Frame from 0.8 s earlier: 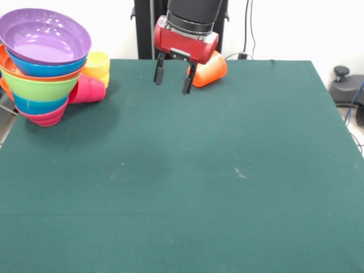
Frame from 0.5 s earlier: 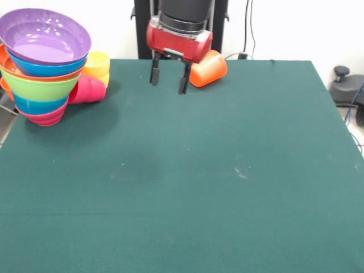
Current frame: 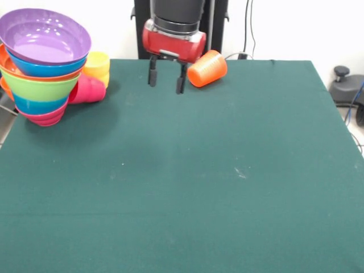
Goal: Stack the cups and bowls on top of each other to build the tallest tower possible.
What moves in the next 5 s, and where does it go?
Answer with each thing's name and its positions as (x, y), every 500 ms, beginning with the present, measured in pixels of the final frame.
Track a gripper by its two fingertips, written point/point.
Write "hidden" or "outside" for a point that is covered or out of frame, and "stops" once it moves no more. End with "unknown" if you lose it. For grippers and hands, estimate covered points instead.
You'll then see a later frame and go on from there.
gripper: (178, 93)/(158, 87) (200, 89)/(180, 86) (208, 86)/(190, 84) (205, 75)/(187, 73) (186, 59)/(168, 57) (172, 52)/(154, 51) (171, 52)/(153, 52) (160, 49)/(142, 49) (153, 47)/(136, 47) (156, 49)/(138, 50) (142, 49)/(124, 50)

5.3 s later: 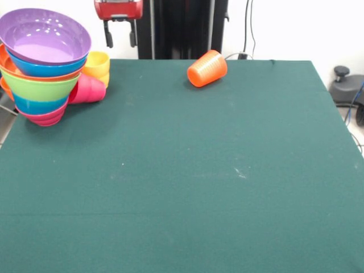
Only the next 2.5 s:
gripper: (134, 47)/(116, 47) (136, 47)/(119, 48) (143, 50)/(127, 52) (148, 52)/(131, 55) (149, 53)/(133, 55) (140, 48)/(123, 51)

